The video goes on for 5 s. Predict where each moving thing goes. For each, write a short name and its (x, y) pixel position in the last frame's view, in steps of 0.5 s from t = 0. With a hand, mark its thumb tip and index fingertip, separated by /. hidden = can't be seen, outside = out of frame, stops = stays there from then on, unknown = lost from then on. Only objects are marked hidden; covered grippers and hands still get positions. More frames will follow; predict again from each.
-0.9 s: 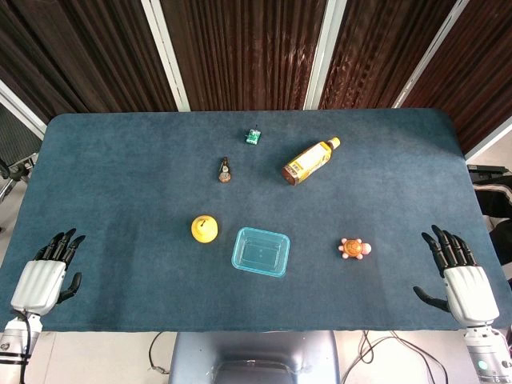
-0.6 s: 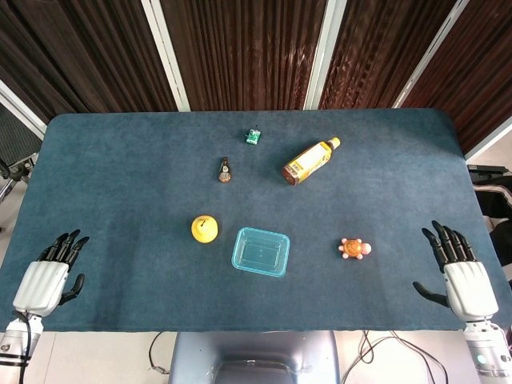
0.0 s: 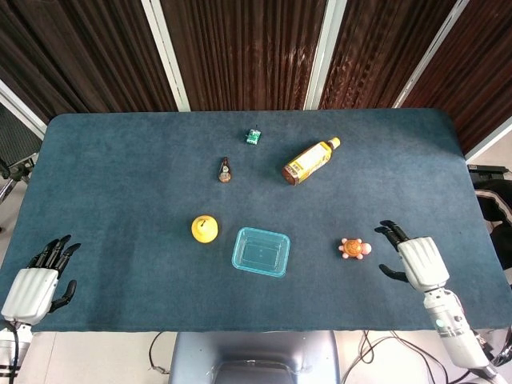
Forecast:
left robot hand: (74, 281)/(80, 244) (65, 279)/(69, 242) (62, 278)/(64, 241) stops
right robot hand: (380, 266)/(375, 230) (361, 264)/(355, 228) (354, 262)/(348, 230) (353, 259)/(349, 235) (355, 253)/(353, 237) (357, 251)/(355, 237) (360, 267)/(353, 226) (363, 268)/(358, 229) (359, 267)/(356, 239) (359, 259)/(357, 241) (359, 255)/(359, 241)

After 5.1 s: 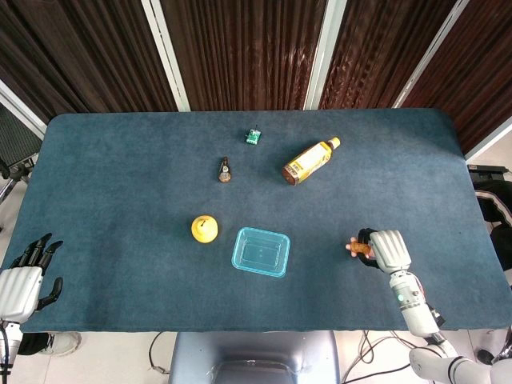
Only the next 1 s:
right robot hand: (359, 254)/(359, 241) (363, 267)/(358, 221) (379, 267)/(383, 216)

